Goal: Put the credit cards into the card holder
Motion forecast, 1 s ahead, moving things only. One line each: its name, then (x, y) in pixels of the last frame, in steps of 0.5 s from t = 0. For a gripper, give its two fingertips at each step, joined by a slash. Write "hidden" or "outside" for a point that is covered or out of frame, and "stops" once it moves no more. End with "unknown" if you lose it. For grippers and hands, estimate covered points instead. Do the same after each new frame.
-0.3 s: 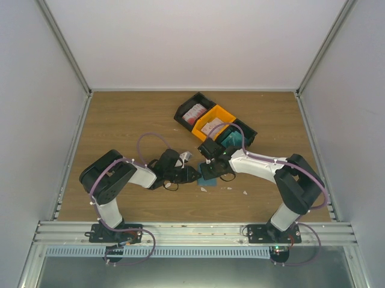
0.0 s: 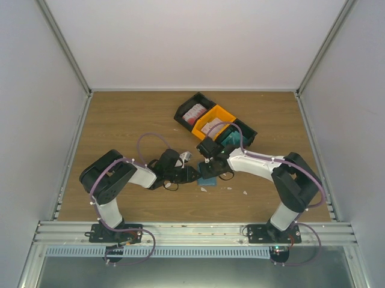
robot's left gripper: (198, 177)/(201, 176) (197, 177)/(201, 176) (183, 163)/(195, 163)
robot's right gripper: (206, 173)/(206, 173) (204, 171)/(208, 170) (218, 144)/(238, 143)

